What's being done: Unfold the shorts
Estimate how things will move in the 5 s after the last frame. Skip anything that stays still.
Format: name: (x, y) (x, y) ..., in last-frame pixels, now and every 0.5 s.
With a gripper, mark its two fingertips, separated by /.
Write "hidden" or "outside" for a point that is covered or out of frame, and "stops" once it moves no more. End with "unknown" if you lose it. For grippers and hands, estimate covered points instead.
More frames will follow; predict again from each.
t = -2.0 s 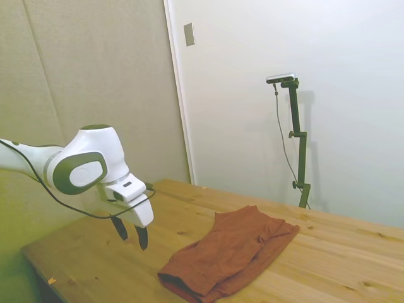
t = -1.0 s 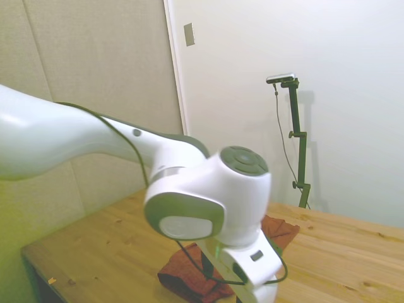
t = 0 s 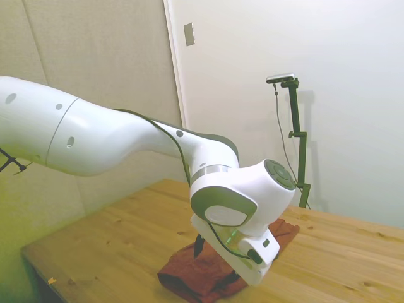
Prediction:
rust-colored shorts: (229, 254) (227, 254) (227, 254) (227, 254) (227, 254) (226, 254) (221, 251) (216, 247) (217, 249) stops
gripper: (222, 283)/(200, 258) (209, 286)/(187, 261) (206, 291)/(184, 266) (202, 288)/(189, 272) (199, 287)/(193, 280) (196, 280)/(196, 279) (176, 225)/(176, 225) (155, 211)/(155, 211) (150, 208)/(147, 206) (191, 201)/(179, 194) (253, 218)/(235, 209)

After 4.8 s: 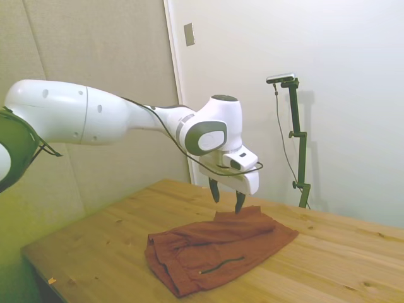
rust-colored shorts: (218, 251) (218, 251) (218, 251) (218, 251) (218, 251) (220, 252) (223, 255) (224, 256) (225, 256) (227, 251) (227, 248)
gripper: (237, 211)/(221, 202) (268, 216)/(250, 213) (276, 211)/(259, 211) (274, 219)/(259, 219) (273, 222)/(257, 222) (279, 227)/(263, 226) (279, 232)/(267, 231) (271, 238)/(267, 237) (273, 232)/(273, 232) (255, 198)/(255, 198) (245, 187)/(245, 187)

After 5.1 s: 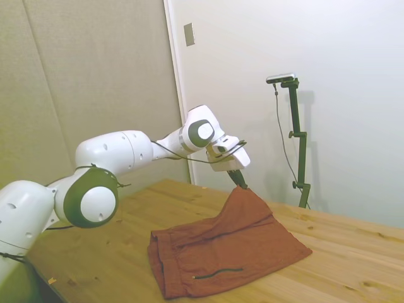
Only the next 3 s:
gripper: (244, 188)/(244, 188) (236, 190)/(236, 190) (226, 185)/(226, 185) (219, 185)/(218, 185) (217, 179)/(209, 177) (210, 174)/(196, 171) (203, 163)/(187, 161)

